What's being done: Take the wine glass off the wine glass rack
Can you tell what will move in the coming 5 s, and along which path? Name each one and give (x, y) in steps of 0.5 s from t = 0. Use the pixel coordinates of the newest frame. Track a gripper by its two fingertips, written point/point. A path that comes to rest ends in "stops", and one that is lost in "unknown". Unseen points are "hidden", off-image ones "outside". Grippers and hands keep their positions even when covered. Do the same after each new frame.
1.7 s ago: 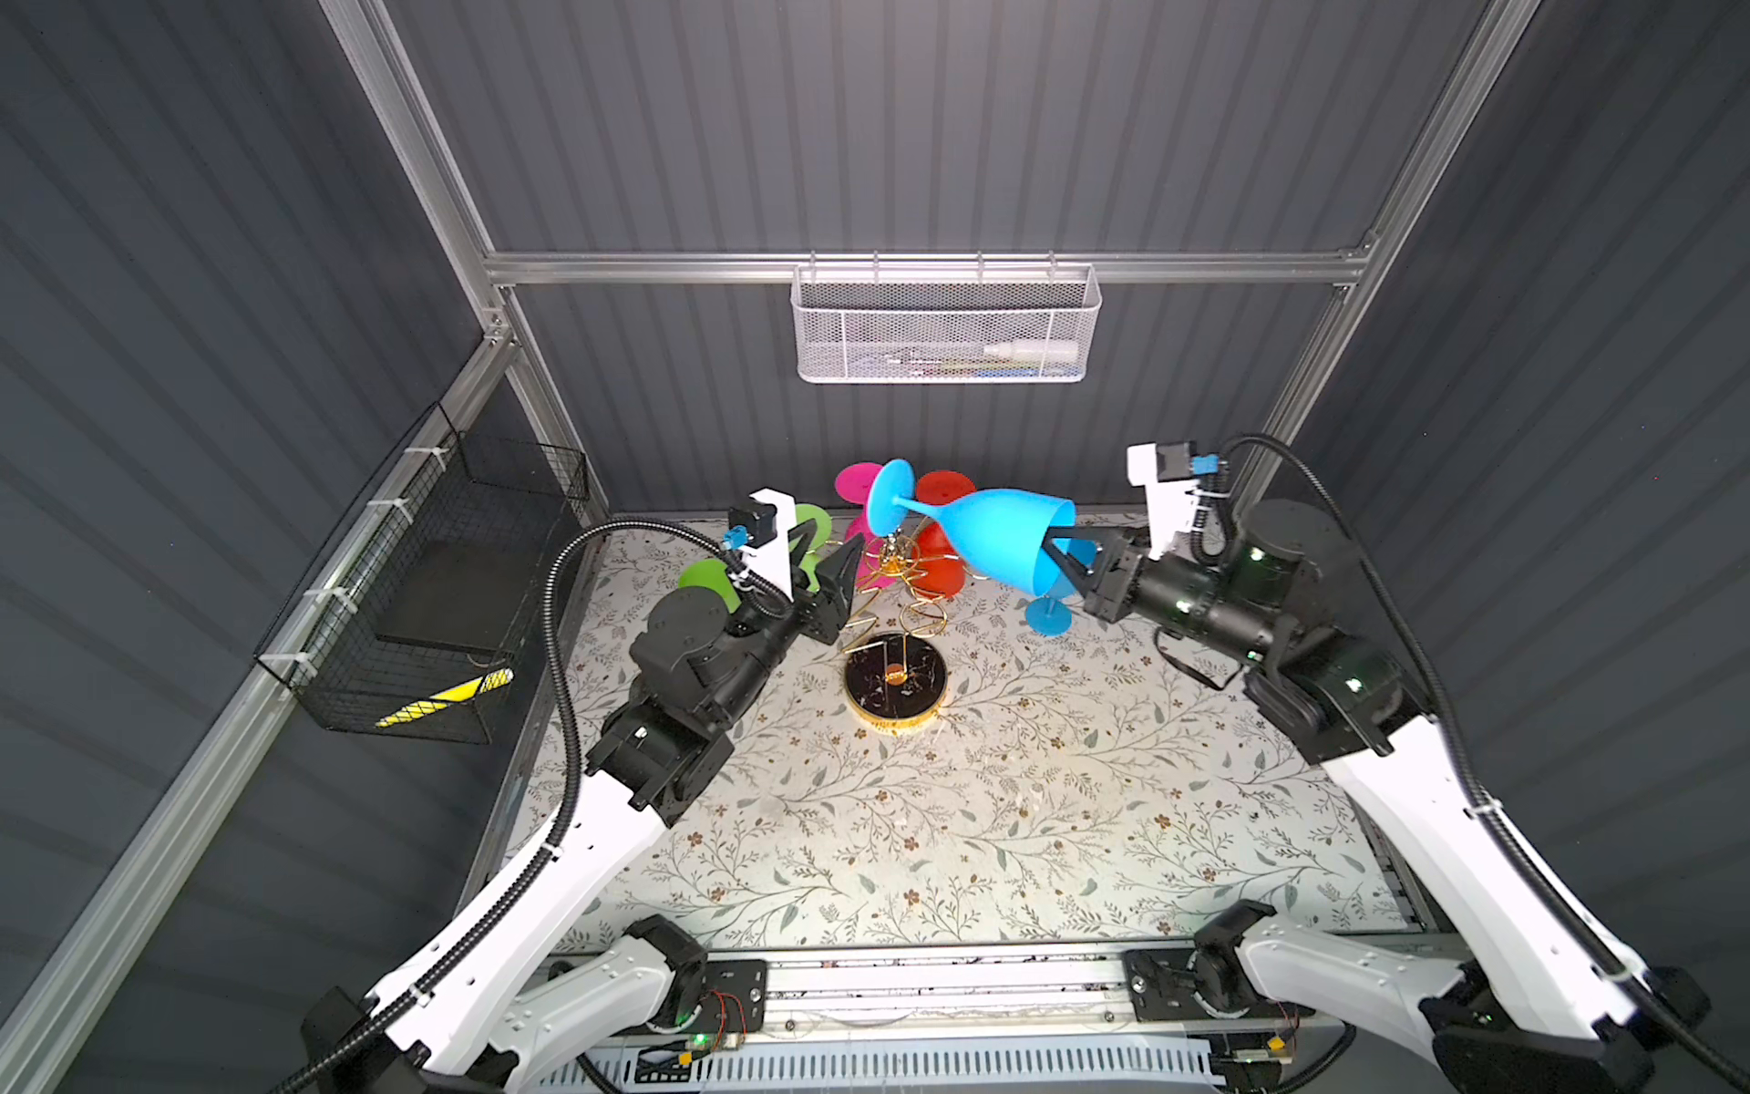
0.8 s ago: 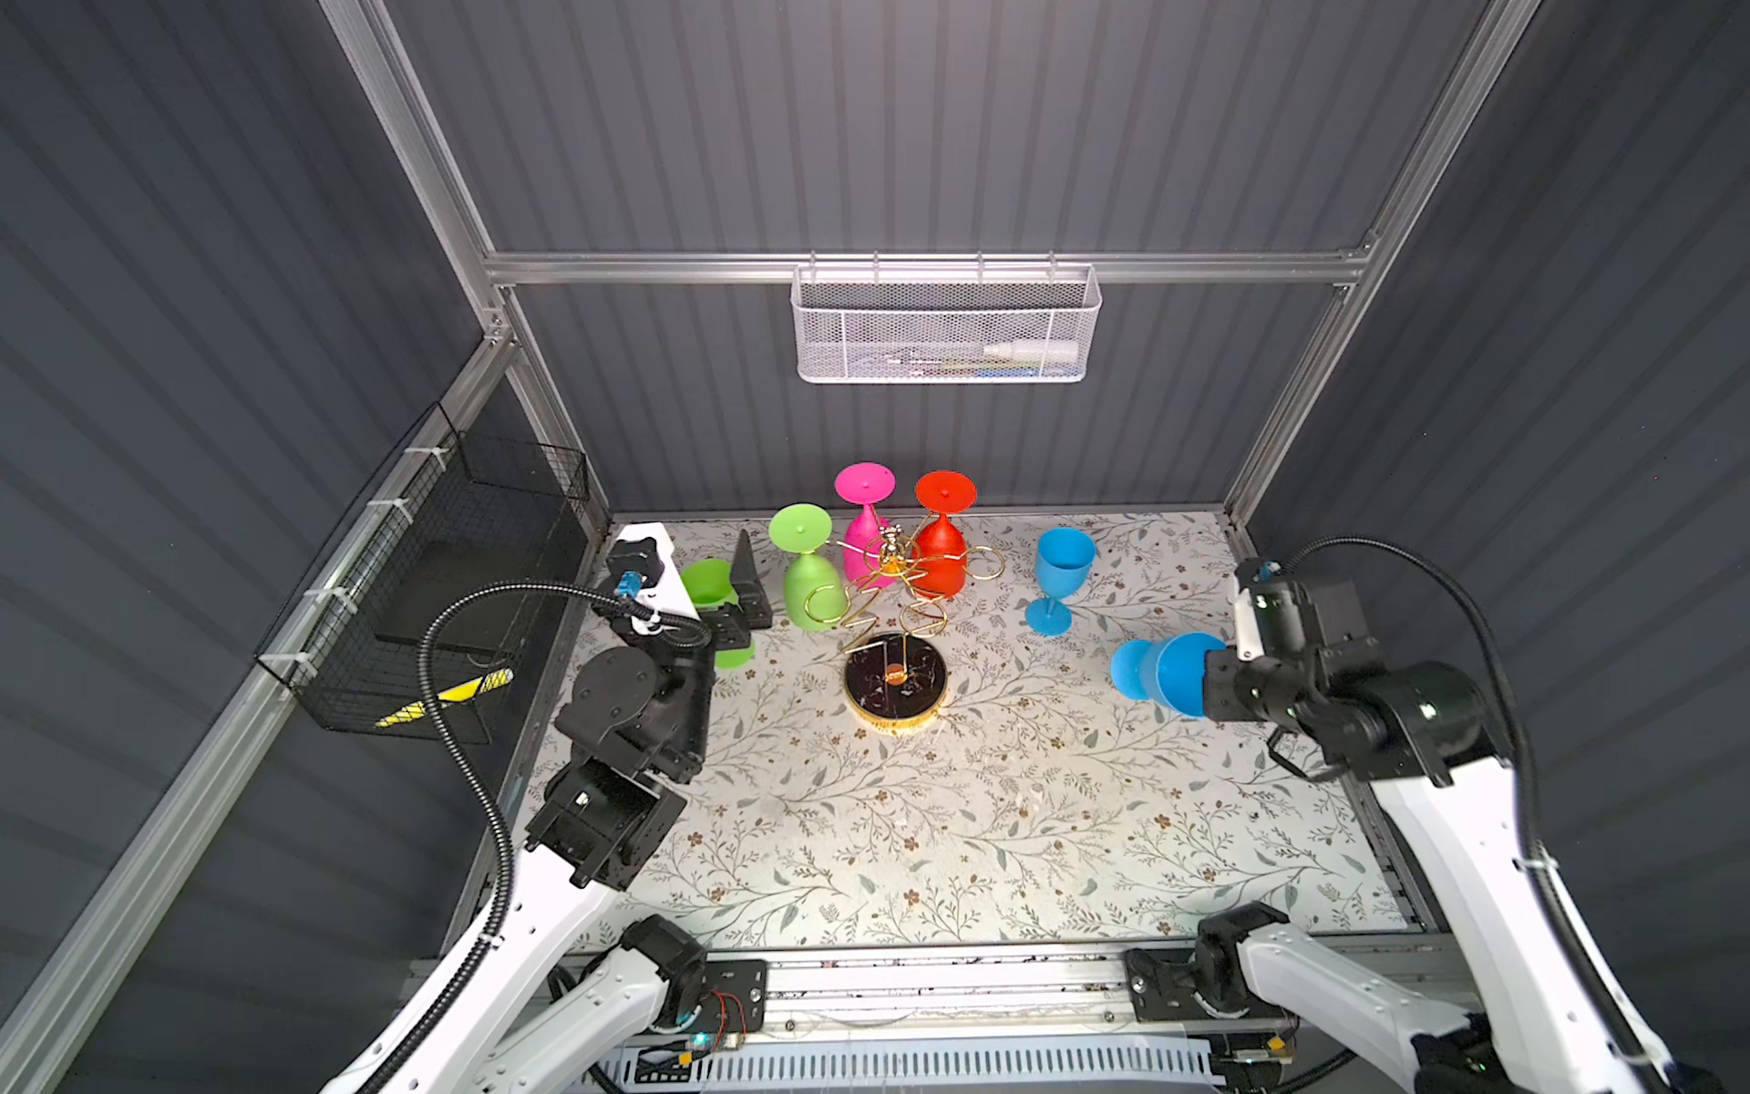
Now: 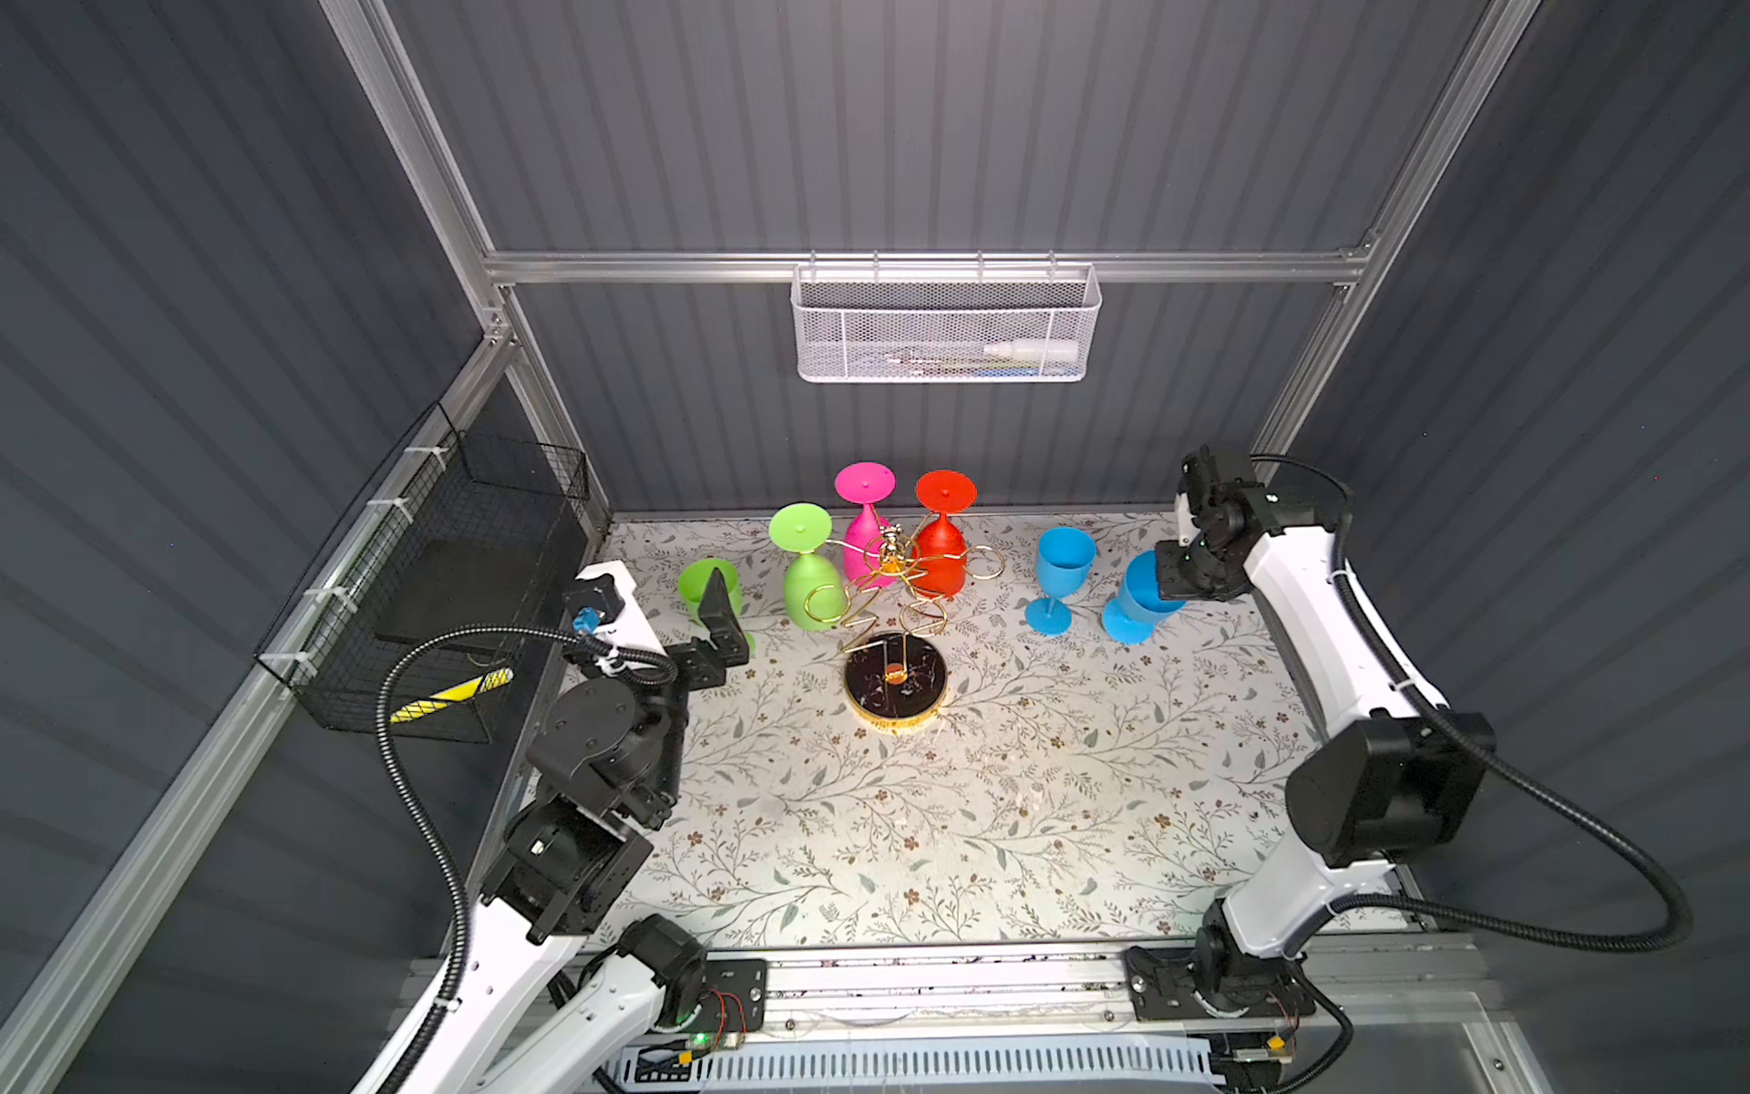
robot's left gripper: (628, 592)/(721, 575) (620, 604)/(713, 585) (634, 599)/(726, 582) (675, 581)/(758, 572) (680, 556)/(722, 528) (741, 556)/(766, 536) (755, 561)/(776, 544) (762, 545)/(780, 528) (777, 535)/(784, 529) (778, 518)/(779, 517) (778, 512)/(779, 511)
robot's right gripper: (1182, 586)/(1183, 586) (1167, 582)/(1168, 582) (1157, 579)/(1170, 579) (1176, 537)/(1212, 546) (1158, 598)/(1204, 607) (1128, 633)/(1172, 644) (1122, 635)/(1167, 644) stops

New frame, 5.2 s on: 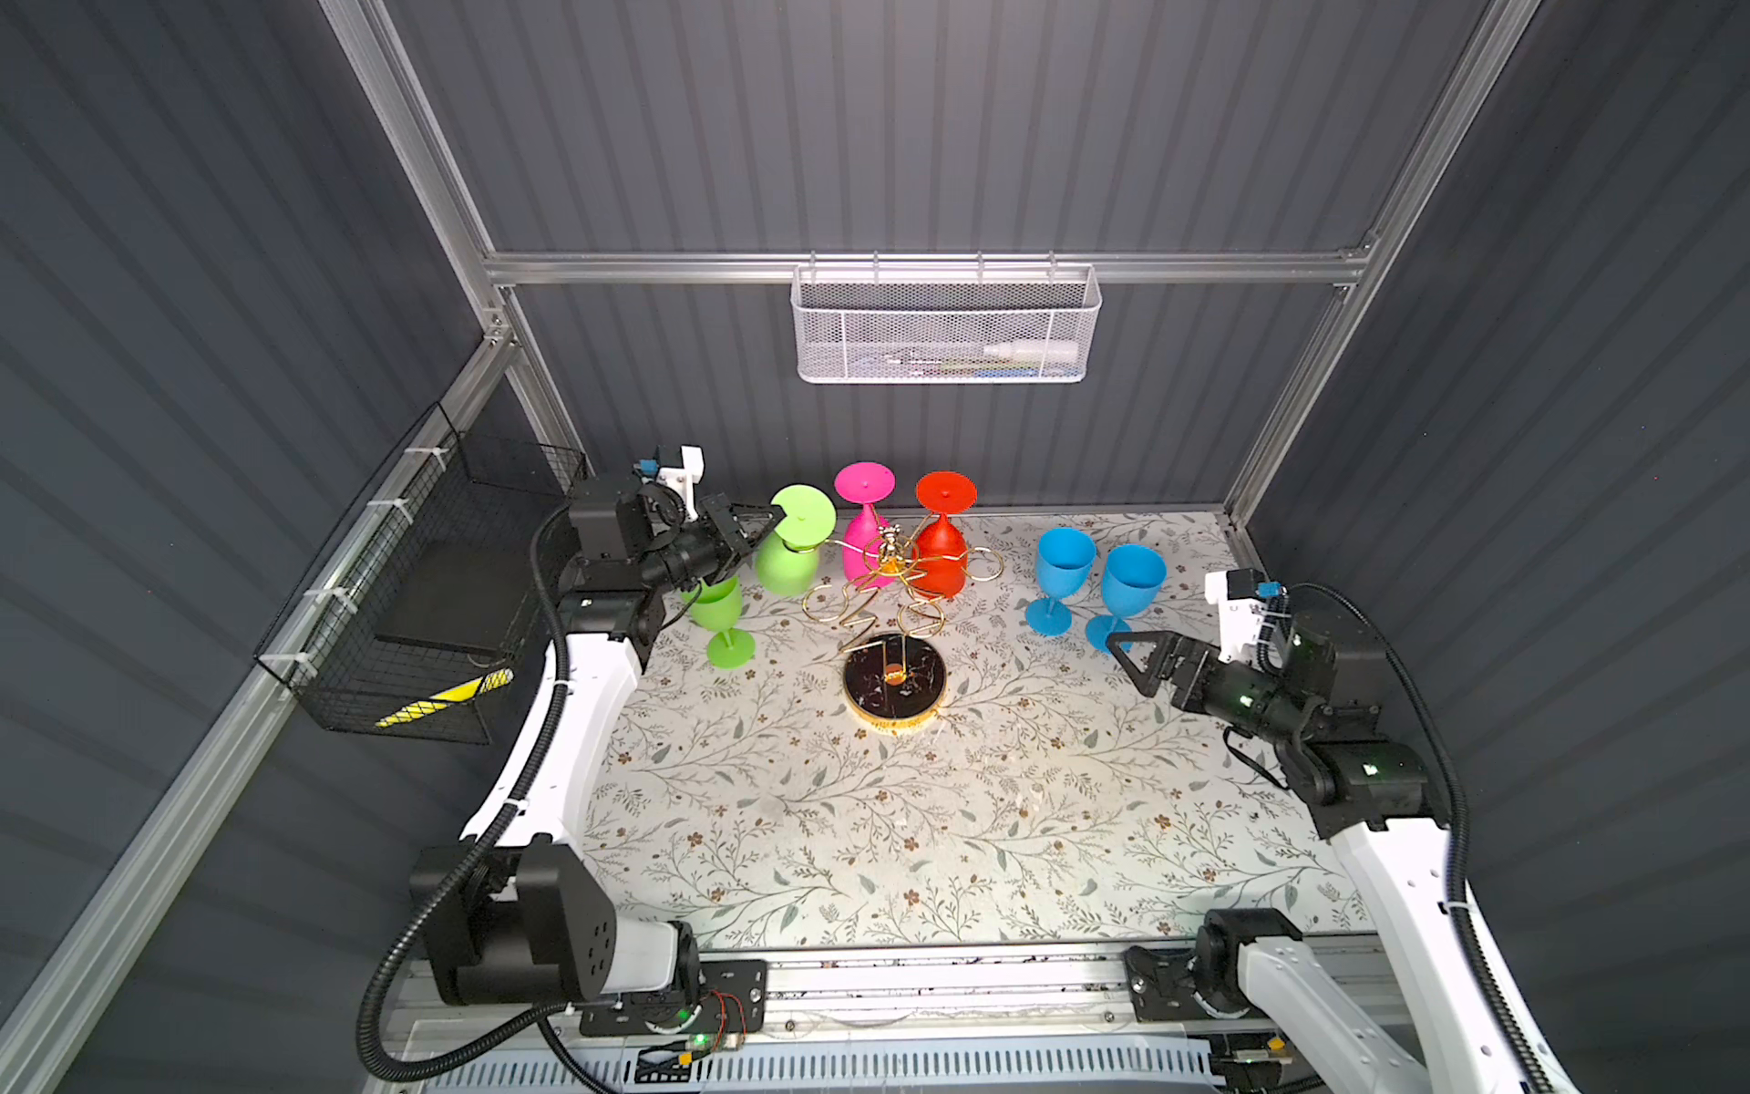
green wine glass: (793, 544) (811, 547) (825, 546) (805, 525) (764, 501) (748, 450) (795, 427) (844, 430) (870, 435) stops
robot's left gripper: (779, 512)/(779, 511) (809, 523)/(810, 522) (816, 515)/(817, 515) (805, 500)/(806, 499) (748, 477)/(749, 476) (716, 423)/(717, 422) (730, 402)/(730, 401) (807, 415)/(807, 415) (816, 414)/(815, 413) stops
robot's right gripper: (1109, 638)/(1152, 647) (1107, 639)/(1151, 647) (1107, 639)/(1151, 647) (1107, 639)/(1151, 648) (1108, 638)/(1151, 646) (1108, 616)/(1154, 611) (1062, 608)/(1105, 558) (968, 558)/(1013, 474) (903, 514)/(951, 431) (865, 476)/(914, 398) (856, 479)/(895, 417)

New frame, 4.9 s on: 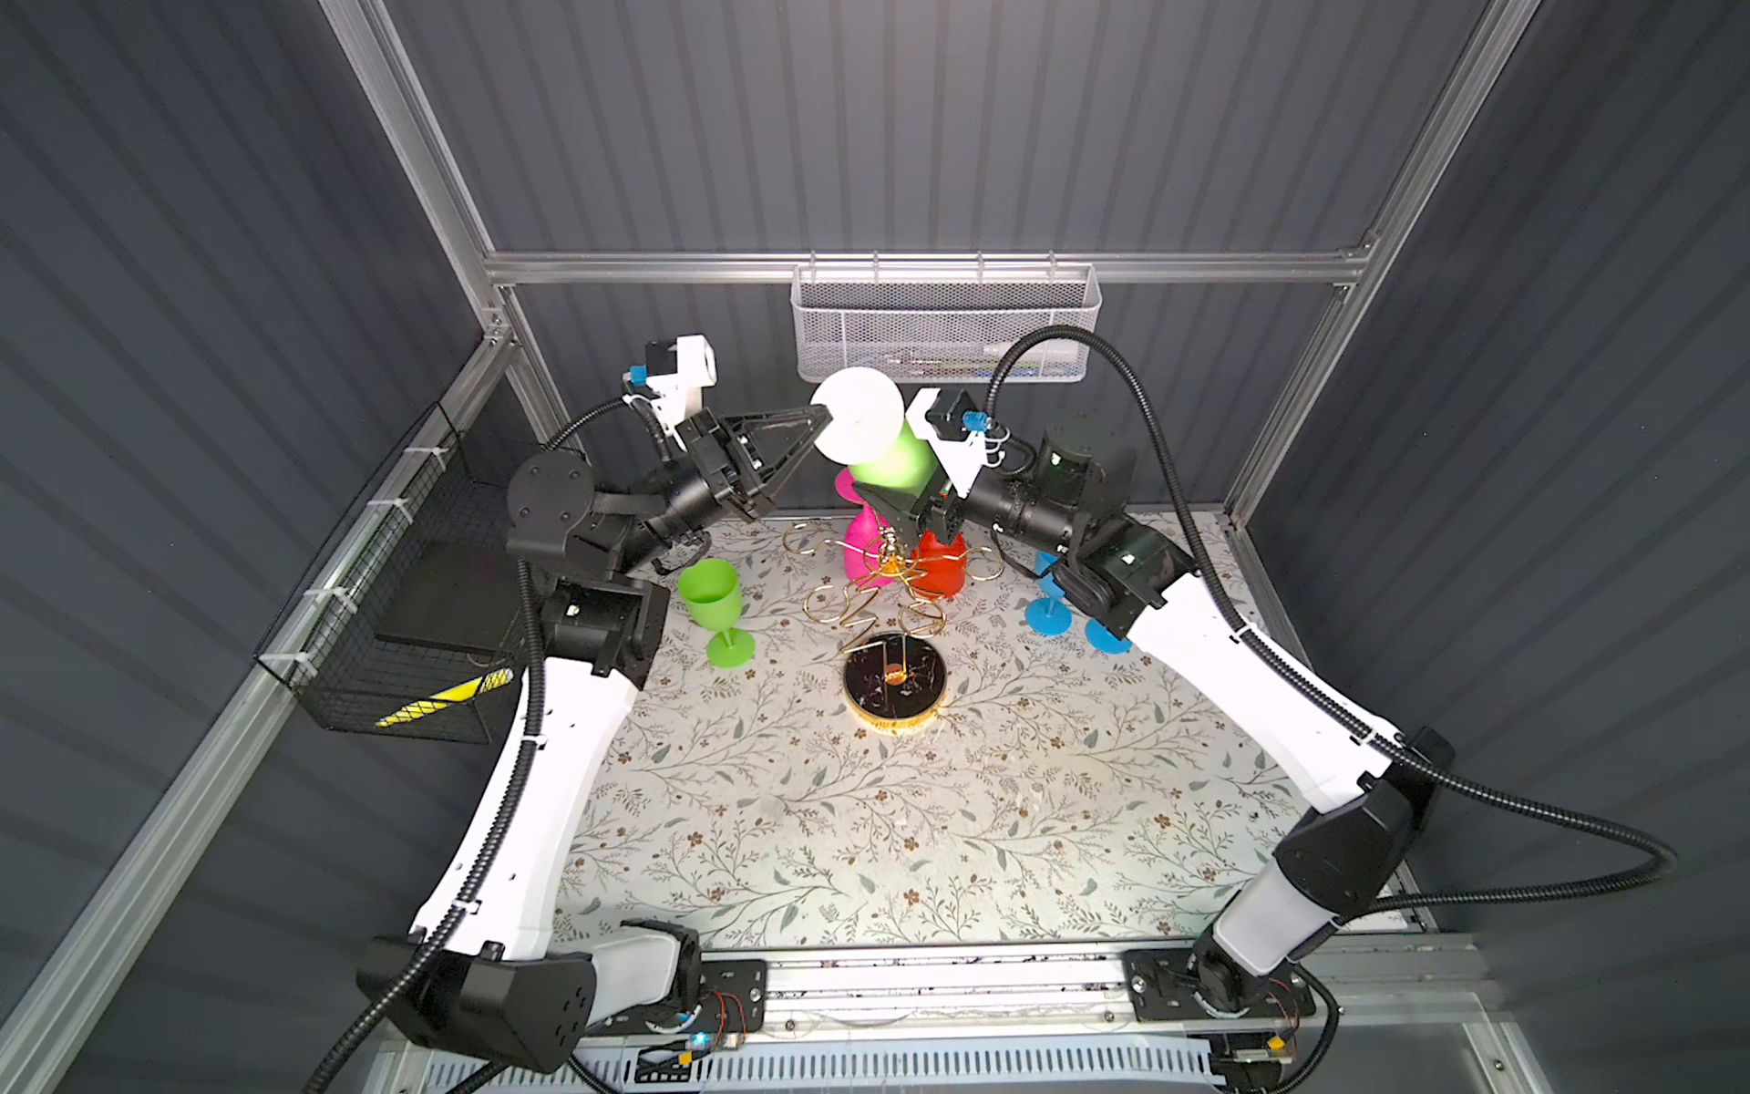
green wine glass: (875, 438) (889, 449) (984, 504) (1025, 552) (1016, 563) (1006, 570) (1006, 574) (993, 561) (976, 544) stops
robot's left gripper: (827, 415)/(826, 414) (831, 418)/(830, 417) (827, 429)/(830, 418) (862, 452)/(892, 483) (930, 494)/(954, 542) (938, 488)/(959, 529) (942, 505)/(944, 510) (906, 511)/(909, 513) (879, 531)/(882, 533) stops
robot's right gripper: (856, 480)/(899, 412) (873, 491)/(914, 432) (961, 557)/(1006, 510) (1004, 612)/(1050, 574) (986, 606)/(1031, 571) (978, 618)/(1019, 581) (976, 617)/(1017, 583) (996, 617)/(1048, 573) (1063, 609)/(1098, 581) (1036, 573)/(1065, 557) (1030, 552)/(1044, 544)

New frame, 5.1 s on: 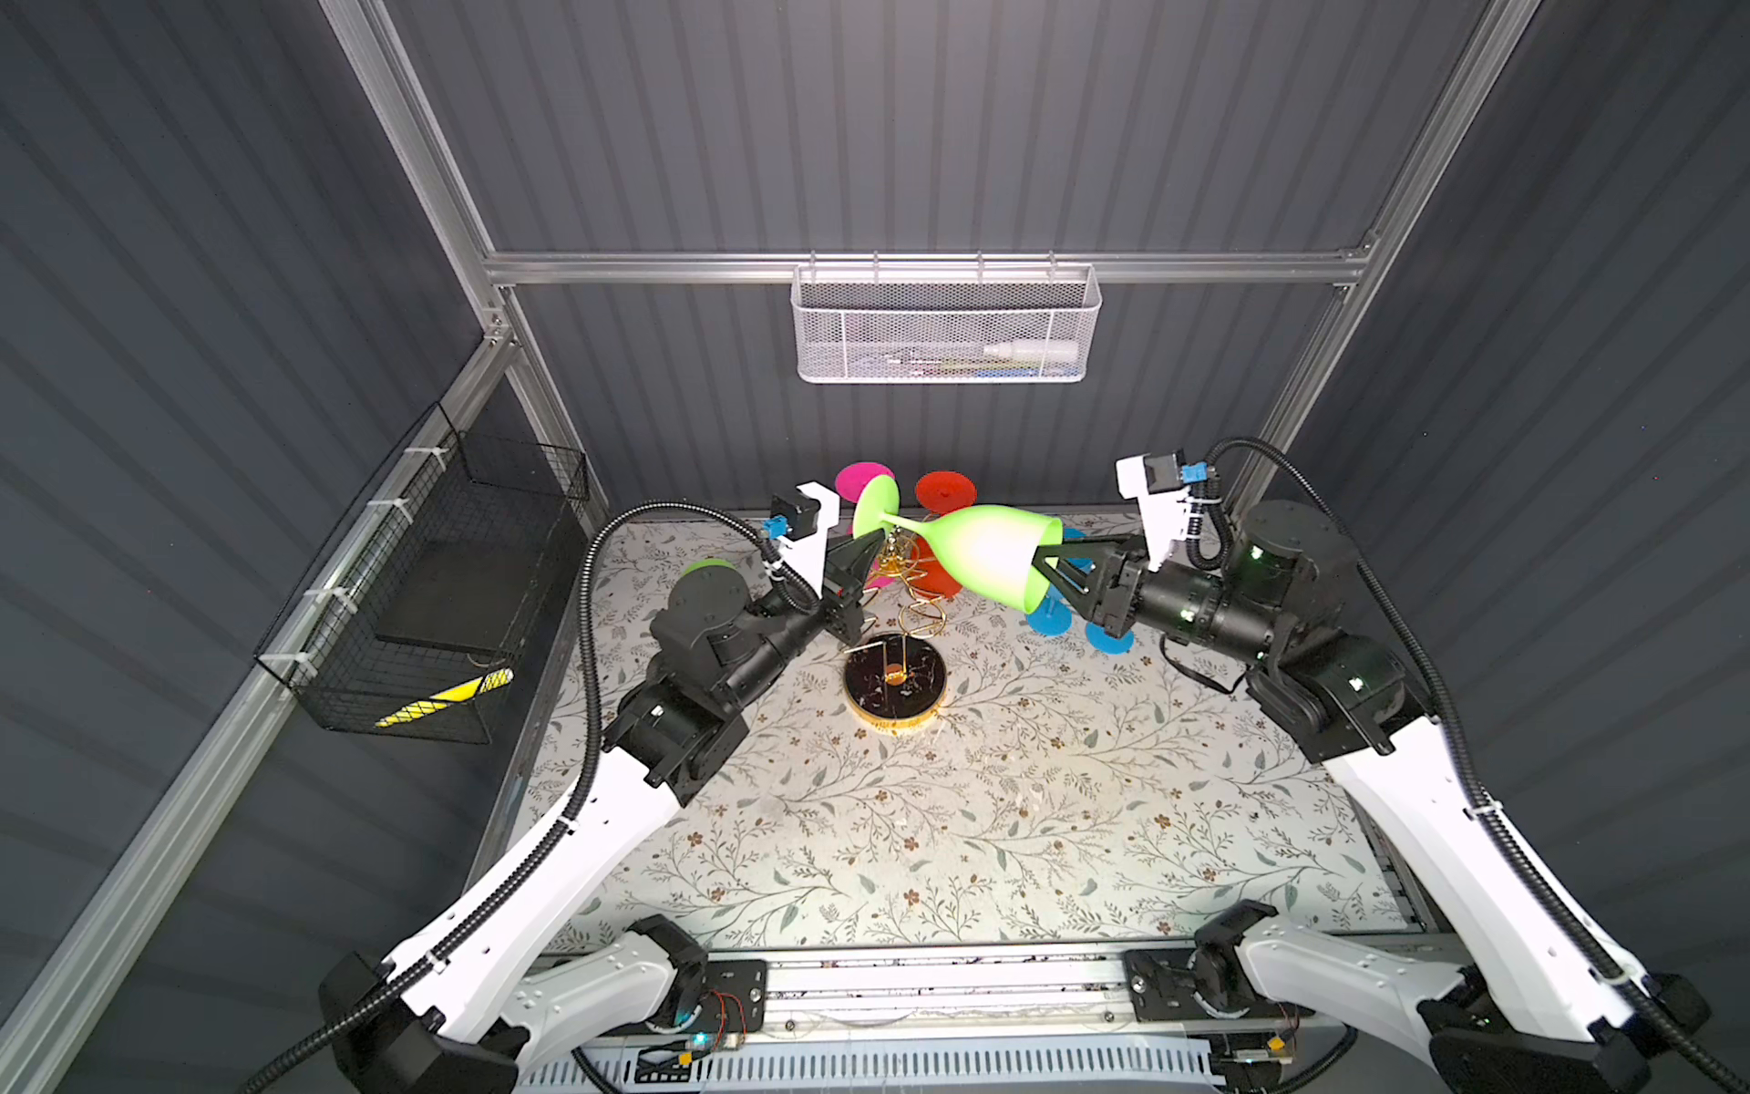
green wine glass: (976, 544) (976, 544) (1031, 547) (1127, 629) (1171, 693) (1195, 663) (1199, 635) (1194, 624) (1198, 624) stops
robot's left gripper: (881, 533)/(883, 534) (882, 534)/(885, 535) (842, 517)/(896, 541) (696, 514)/(789, 519) (629, 556)/(730, 548) (634, 568)/(736, 565) (631, 576)/(732, 574) (632, 577)/(733, 574) (637, 577)/(737, 575) (672, 540)/(767, 540) (712, 464)/(770, 455)
robot's right gripper: (1031, 551)/(1041, 544) (1033, 549)/(1034, 548) (1091, 546)/(1091, 546) (1172, 642)/(1173, 642) (1217, 697)/(1218, 696) (1246, 669)/(1246, 670) (1238, 618)/(1239, 618) (1227, 618)/(1228, 618) (1223, 608)/(1236, 610) (1247, 554)/(1284, 566) (1198, 589)/(1236, 601)

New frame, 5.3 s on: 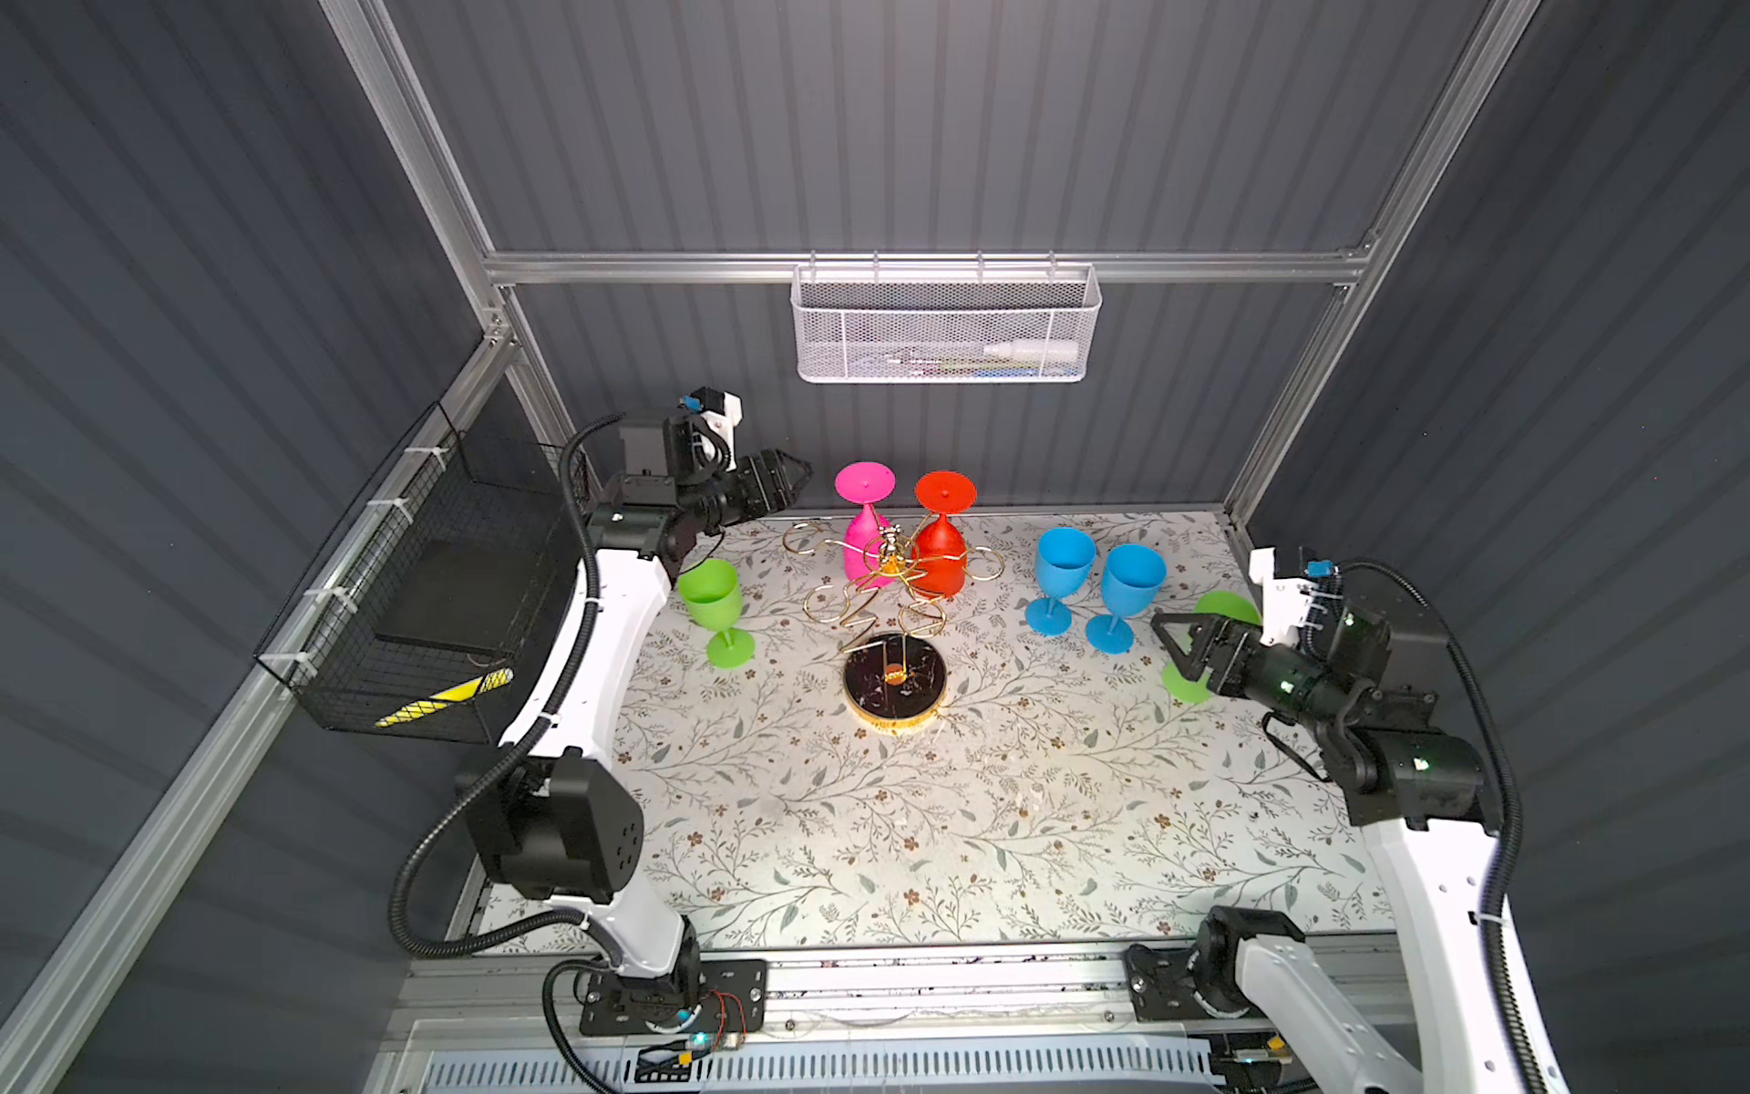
pink wine glass: (864, 528) (864, 528) (864, 528) (853, 510) (849, 497) (852, 494) (857, 499) (871, 507) (881, 510) (886, 509) (902, 498)
robot's left gripper: (773, 483)/(811, 469) (802, 487)/(831, 470) (837, 488)/(861, 474) (849, 472)/(853, 470) (854, 469)/(855, 468) (851, 462)/(852, 461) (855, 469)/(856, 469) (879, 478)/(880, 477) (889, 483)/(890, 482) (892, 481)/(892, 480) (904, 471)/(905, 470)
robot's right gripper: (1153, 619)/(1189, 626) (1096, 649)/(1131, 648) stops

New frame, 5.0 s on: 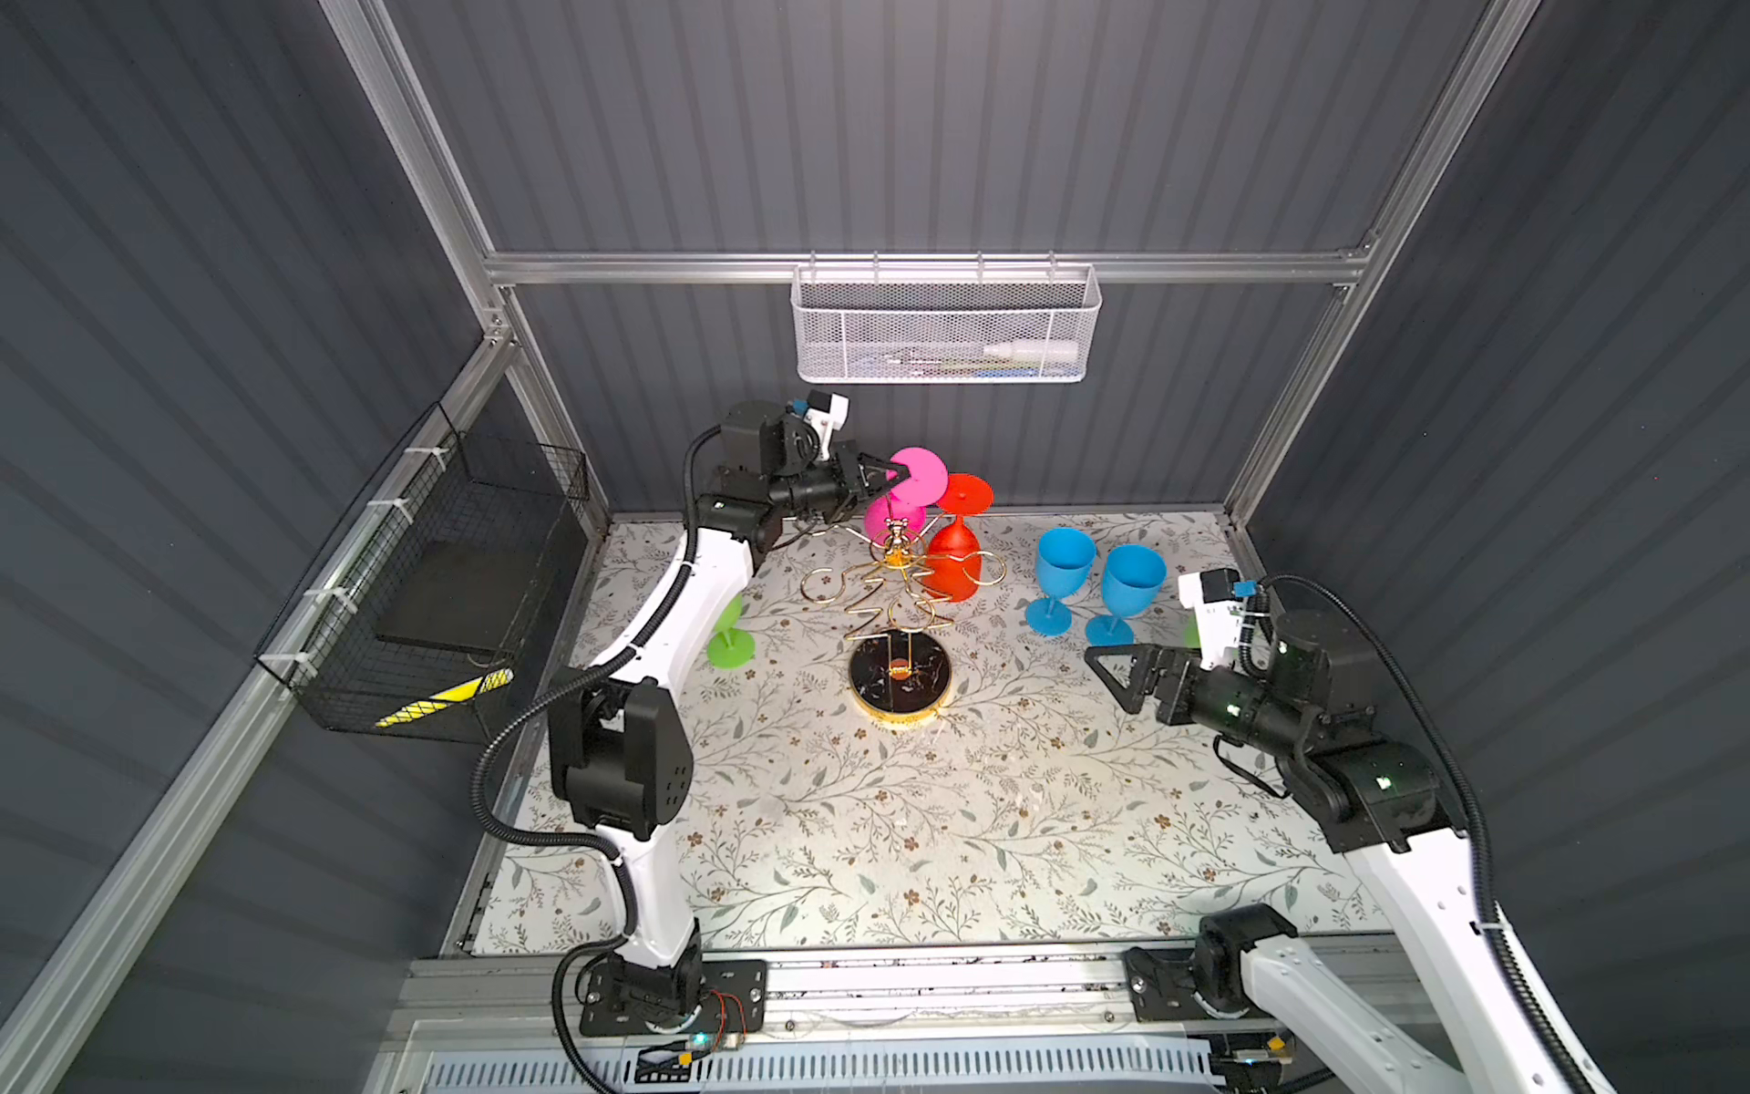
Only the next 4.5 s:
pink wine glass: (902, 498) (905, 484) (894, 479) (894, 476) (886, 468) (878, 443) (845, 438) (783, 424) (775, 380) (890, 428)
red wine glass: (957, 542) (957, 531) (943, 520) (938, 520) (935, 517) stops
robot's left gripper: (904, 471)/(905, 470) (902, 455)/(903, 454) (897, 447)/(897, 446) (896, 444)/(897, 443) (892, 441)/(892, 440) (884, 420)/(885, 419) (843, 413)/(843, 413) (784, 402)/(785, 402) (751, 369)/(751, 368) (865, 413)/(865, 412)
robot's right gripper: (1085, 652)/(1129, 652) (1087, 654)/(1132, 654) (1087, 657)/(1132, 656) (1087, 658)/(1133, 657) (1088, 659)/(1134, 657) (1088, 660)/(1135, 658) (1091, 661)/(1137, 658) (1094, 650)/(1143, 645) (1091, 605)/(1141, 586) (1023, 583)/(1070, 524)

